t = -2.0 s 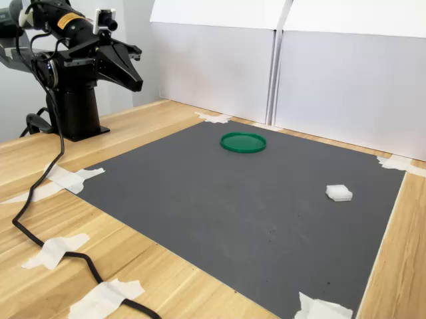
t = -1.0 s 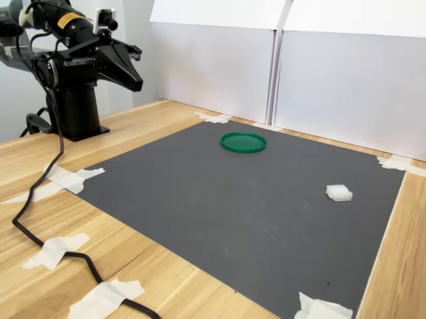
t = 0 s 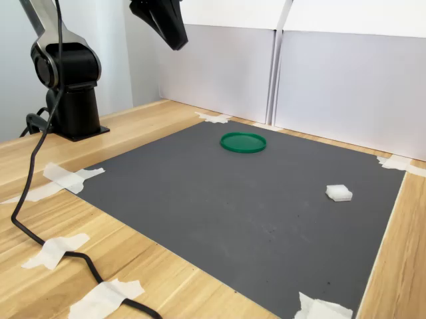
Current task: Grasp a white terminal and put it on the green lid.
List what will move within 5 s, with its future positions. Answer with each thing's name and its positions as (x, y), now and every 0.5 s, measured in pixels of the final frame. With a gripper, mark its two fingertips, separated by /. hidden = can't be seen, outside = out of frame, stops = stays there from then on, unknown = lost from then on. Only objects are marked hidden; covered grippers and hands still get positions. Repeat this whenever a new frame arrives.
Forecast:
white terminal block: (339, 193) (339, 193) (339, 193) (339, 193) (339, 193) (339, 193) (339, 193) (339, 193) (339, 193) (338, 190) (341, 151)
gripper: (180, 46)/(180, 46) (214, 73)/(214, 73) (256, 59)/(265, 62) (302, 56)/(322, 68) (331, 114)/(360, 129) (328, 151)/(356, 173) (327, 173)/(351, 197) (330, 181)/(354, 205) (333, 182)/(351, 201) (332, 186)/(343, 199) (337, 166)/(346, 175)

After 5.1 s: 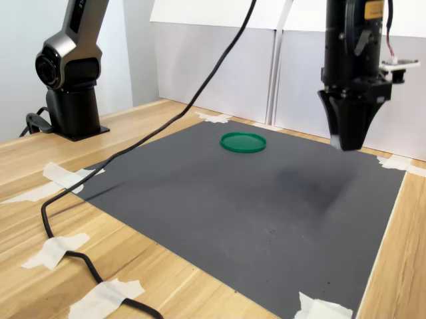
white terminal block: (342, 141) (319, 66) (287, 70) (256, 74) (244, 102) (243, 116) (240, 136) stops
gripper: (339, 151)/(348, 159) (321, 69)/(331, 72) (247, 82)/(255, 87) (254, 76)/(263, 78) (243, 103)/(251, 106) (242, 116)/(250, 121) (239, 112)/(255, 122) (246, 89)/(256, 92) (233, 41)/(233, 41) outside (148, 33)/(148, 33)

